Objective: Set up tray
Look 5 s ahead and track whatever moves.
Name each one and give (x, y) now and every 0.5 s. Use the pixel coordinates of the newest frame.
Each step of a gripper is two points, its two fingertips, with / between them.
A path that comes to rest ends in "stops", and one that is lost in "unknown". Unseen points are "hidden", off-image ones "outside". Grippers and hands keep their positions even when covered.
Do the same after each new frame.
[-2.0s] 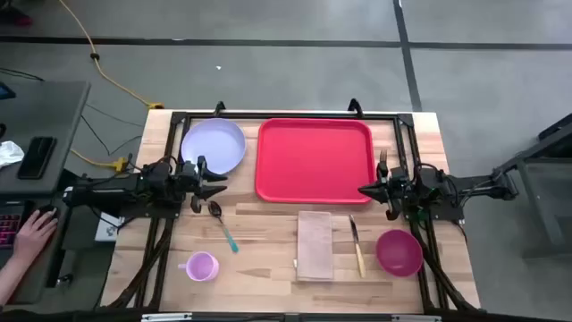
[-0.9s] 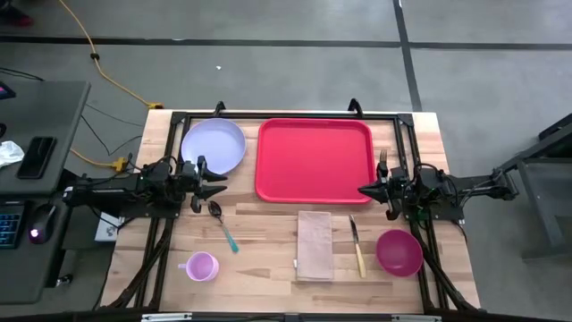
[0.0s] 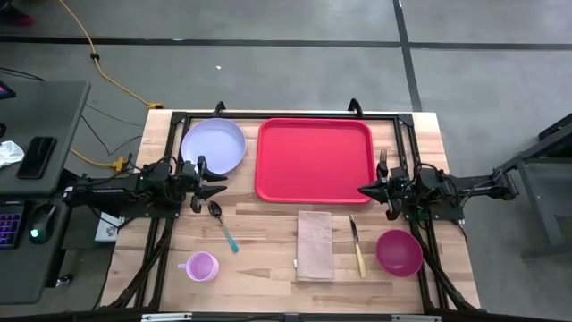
robot's left gripper: (228, 179)/(227, 189) (228, 179)/(227, 189) (228, 179)/(227, 189) (225, 184)/(222, 189) (216, 193)/(211, 198) (219, 215)/(218, 218) (209, 235)/(212, 242) (193, 263)/(195, 272) (191, 262)/(194, 272) (197, 251)/(201, 261) (200, 245)/(203, 256)

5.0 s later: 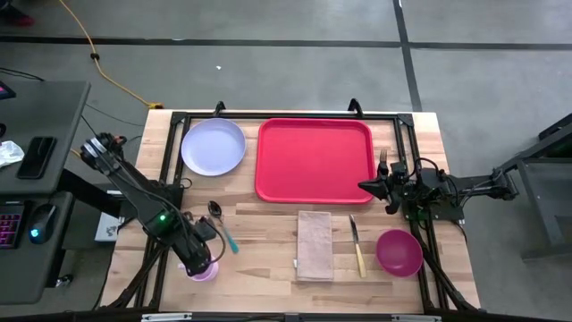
pink mug: (201, 267) (201, 267) (201, 267) (200, 266) (199, 266) (198, 266) (199, 267) (222, 253) (243, 222) (255, 192) (262, 170)
robot's left gripper: (200, 245)/(203, 256) (197, 248)/(199, 259) (199, 251)/(201, 262) (200, 249)/(202, 260) (198, 254)/(199, 258) (195, 256)/(196, 257) (195, 262)/(195, 262) (212, 251)/(213, 251) (237, 212)/(238, 212) (243, 176)/(244, 176) (250, 156)/(250, 156)

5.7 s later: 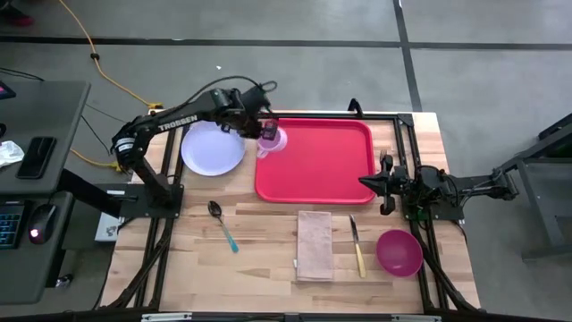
pink mug: (272, 140) (271, 128) (270, 116) (268, 106) (265, 101) (267, 107) (269, 113) (269, 114) (269, 117) (273, 127) (273, 127)
robot's left gripper: (259, 134)/(260, 134) (264, 108)/(265, 108) (258, 105)/(259, 105) (254, 99)/(254, 99) (252, 96)/(253, 96) (257, 104)/(257, 104) (259, 106)/(259, 106) (258, 107)/(258, 107) (259, 111)/(259, 111) (263, 121)/(264, 122) (263, 118)/(263, 118)

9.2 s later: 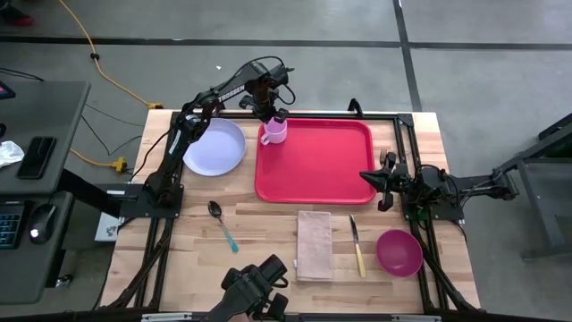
robot's left gripper: (264, 122)/(267, 123) (265, 118)/(268, 119) (263, 116)/(266, 118) (254, 104)/(257, 106) (244, 91)/(247, 93) (232, 81)/(236, 83) (221, 82)/(224, 83) (208, 103)/(211, 104) (203, 111)/(206, 112) (210, 110)/(213, 110) (224, 138)/(227, 139)

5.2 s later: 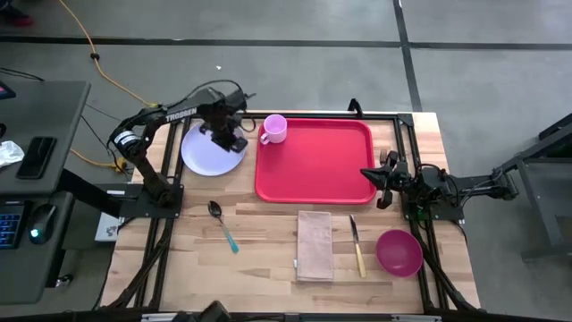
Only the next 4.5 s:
robot's left gripper: (227, 150)/(229, 151) (232, 161)/(234, 163) (231, 162)/(234, 165) (232, 163)/(236, 167) (229, 159)/(238, 169) (224, 166)/(234, 177) (221, 169)/(231, 180) (223, 170)/(231, 179) (227, 172)/(227, 173) (227, 172)/(227, 172)

